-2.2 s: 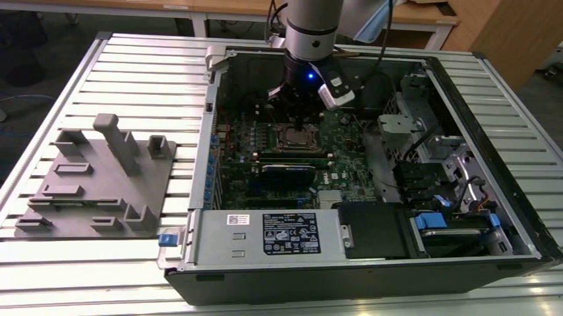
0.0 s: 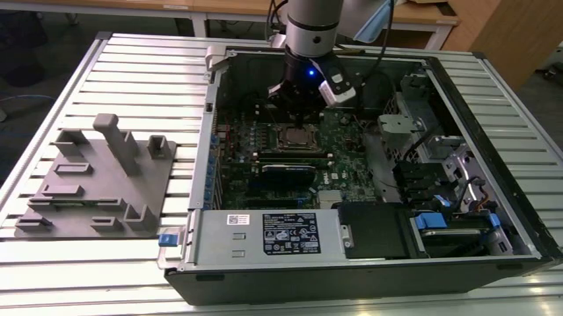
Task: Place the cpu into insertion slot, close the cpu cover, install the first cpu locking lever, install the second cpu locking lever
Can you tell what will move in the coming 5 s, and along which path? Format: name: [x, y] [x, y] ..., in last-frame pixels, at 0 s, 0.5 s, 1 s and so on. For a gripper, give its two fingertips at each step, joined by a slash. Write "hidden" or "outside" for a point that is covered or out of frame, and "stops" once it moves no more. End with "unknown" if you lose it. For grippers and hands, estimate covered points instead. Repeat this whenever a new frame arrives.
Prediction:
gripper: [298, 129]/[298, 129] [298, 127]/[298, 127] [299, 126]/[299, 126] [298, 126]/[298, 126] [293, 126]/[292, 126] [287, 126]/[287, 126] [283, 126]/[283, 126] [280, 126]/[280, 126] stops

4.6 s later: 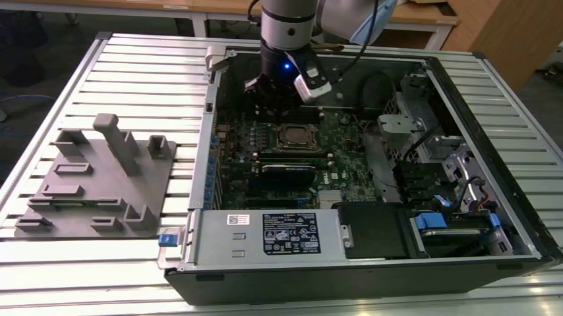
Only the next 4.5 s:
gripper: [277, 126]/[277, 126] [276, 126]/[276, 126] [276, 125]/[276, 125] [275, 124]/[275, 124] [275, 123]/[275, 123] [275, 122]/[275, 122] [273, 120]/[273, 120] [268, 119]/[268, 119] stops

